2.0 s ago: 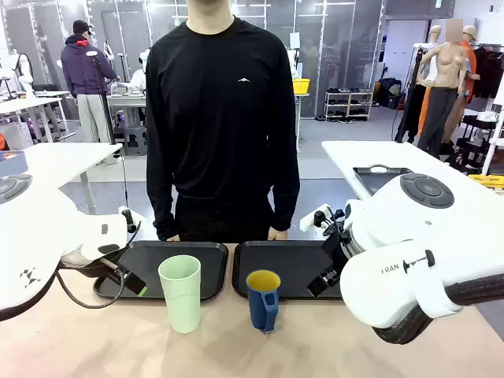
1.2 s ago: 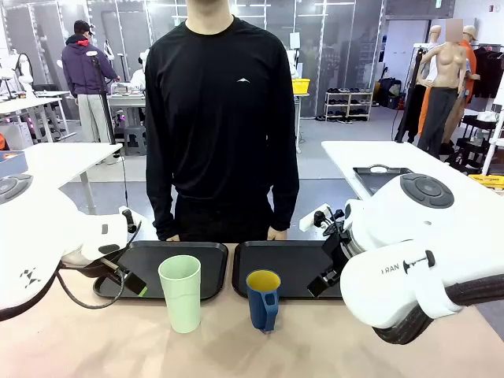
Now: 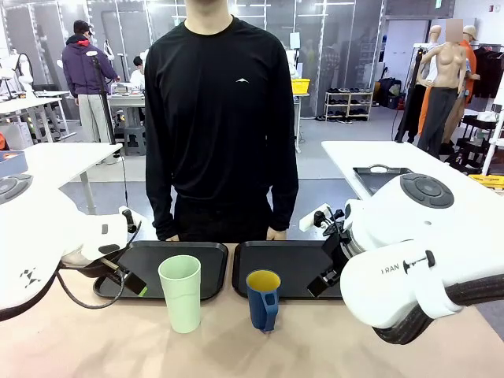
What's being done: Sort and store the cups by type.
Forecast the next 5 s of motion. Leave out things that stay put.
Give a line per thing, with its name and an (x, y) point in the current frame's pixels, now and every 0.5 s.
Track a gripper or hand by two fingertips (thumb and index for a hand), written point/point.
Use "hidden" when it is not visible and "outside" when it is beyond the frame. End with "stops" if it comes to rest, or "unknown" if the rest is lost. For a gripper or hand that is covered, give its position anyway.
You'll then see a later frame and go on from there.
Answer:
robot's left gripper: (142, 291)/(118, 274) (135, 274)/(109, 256) (132, 238)/(104, 217) (119, 216)/(89, 192) (119, 212)/(89, 188) (111, 219)/(82, 195) (107, 238)/(80, 218) (107, 241)/(82, 222) (104, 245)/(80, 227) stops
robot's right gripper: (340, 271)/(313, 291) (349, 247)/(321, 267) (368, 195)/(334, 220) (386, 178)/(346, 204) (387, 178)/(347, 205) (386, 190)/(348, 214) (380, 213)/(345, 232) (368, 228)/(337, 245) stops

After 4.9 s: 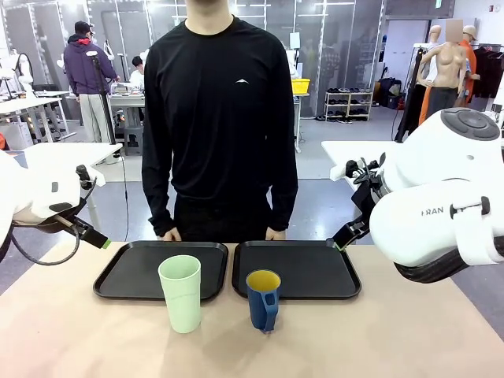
hand on the left: (180, 242)/(170, 247) (186, 222)/(172, 235) (187, 210)/(170, 229) (183, 210)/(168, 229) (185, 209)/(173, 228) (190, 213)/(175, 232) (193, 215)/(176, 235) (192, 215)/(175, 235) (190, 214)/(174, 233) stops
robot's left gripper: (107, 244)/(82, 227) (107, 244)/(82, 227) (107, 244)/(82, 227) (107, 244)/(82, 227) (107, 244)/(82, 227) (111, 247)/(91, 226) (101, 251)/(87, 228) (96, 253)/(82, 230) (71, 267)/(64, 238) (77, 281)/(75, 253) (70, 285)/(69, 255)

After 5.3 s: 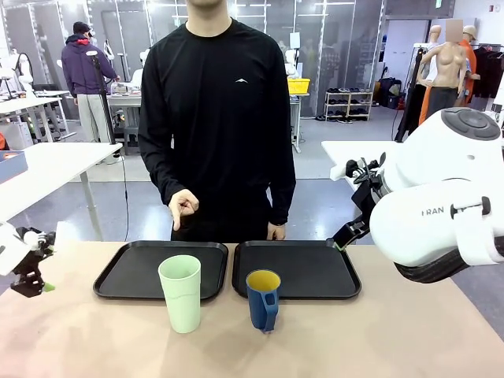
robot's left gripper: (51, 288)/(55, 255) (58, 293)/(71, 259) (54, 290)/(64, 256) (79, 298)/(89, 265) (88, 296)/(97, 264) (107, 298)/(117, 266) (105, 301)/(117, 269) (122, 306)/(134, 273) (136, 312)/(149, 278) (153, 310)/(165, 280) (165, 310)/(177, 281)

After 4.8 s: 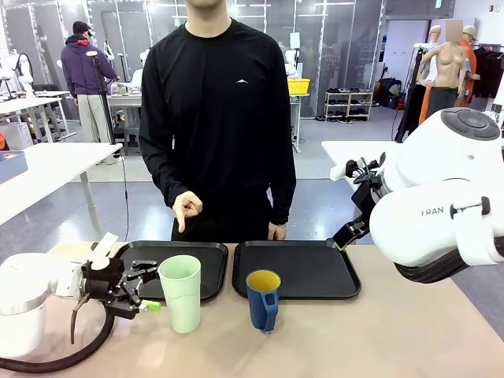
light green cup: (181, 293) (185, 295) (187, 295) (189, 294) (191, 294) (191, 293) (181, 285) (153, 265) (141, 264) stops
hand on the left: (196, 213)/(181, 232) (198, 213)/(184, 232) (198, 213)/(184, 232) (198, 213)/(184, 232) (198, 213)/(184, 232) (196, 215)/(183, 232) (185, 227)/(180, 232) (177, 237)/(174, 242) (176, 238)/(173, 243) (159, 220)/(150, 222) (155, 186)/(138, 192)
robot's left gripper: (160, 308)/(172, 279) (171, 312)/(183, 283) (181, 308)/(193, 280) (186, 311)/(199, 283) (192, 310)/(203, 287) (199, 305)/(205, 292) (185, 302)/(195, 277) (153, 282)/(166, 254) (139, 284)/(152, 256) stops

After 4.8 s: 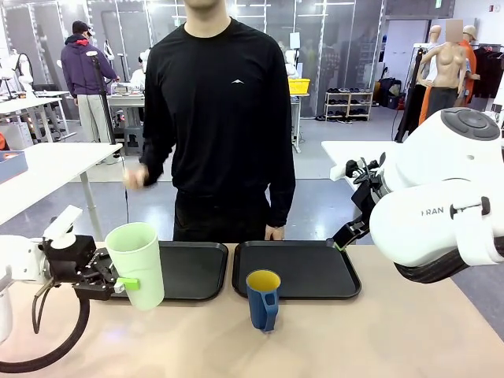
light green cup: (138, 265) (138, 265) (138, 265) (136, 243) (135, 230) (135, 225) (137, 230) (139, 238) (141, 244) (142, 246) (144, 248)
hand on the left: (140, 185)/(127, 187) (176, 187)/(154, 199) (176, 208)/(158, 232) (178, 211)/(163, 236) (182, 210)/(166, 235) (185, 209)/(167, 233) (186, 207)/(168, 231) stops
hand on the right: (266, 239)/(273, 244) (265, 239)/(272, 244) (265, 239)/(272, 242) (268, 234)/(273, 239) (272, 236)/(277, 241) (273, 239)/(280, 243) stops
robot's left gripper: (141, 285)/(154, 257) (141, 285)/(154, 257) (141, 285)/(154, 257) (139, 268)/(151, 242) (141, 238)/(150, 220) (140, 236)/(149, 220) (139, 239)/(148, 224) (145, 248)/(153, 235) (144, 253)/(152, 240) (148, 258)/(156, 244) (147, 260)/(155, 243)

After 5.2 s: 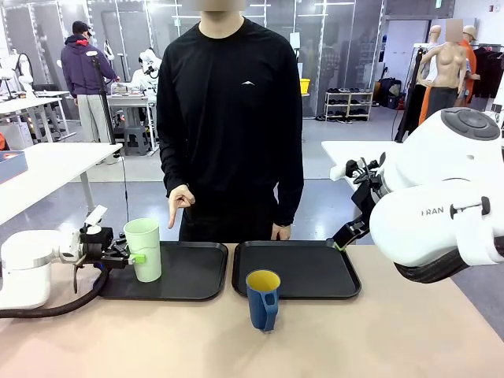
hand on the left: (189, 205)/(170, 228) (188, 206)/(169, 228) (187, 206)/(169, 229) (185, 208)/(168, 231) (183, 211)/(168, 233) (181, 235)/(173, 243) (181, 240)/(175, 245) stops
robot's left gripper: (146, 259)/(154, 242) (141, 258)/(149, 241) (125, 258)/(133, 240) (110, 265)/(119, 247) (99, 266)/(109, 245) (100, 267)/(109, 246) (99, 269)/(108, 246) (82, 277)/(86, 244) (58, 263)/(62, 229) (53, 259)/(56, 226) (53, 259)/(56, 226)

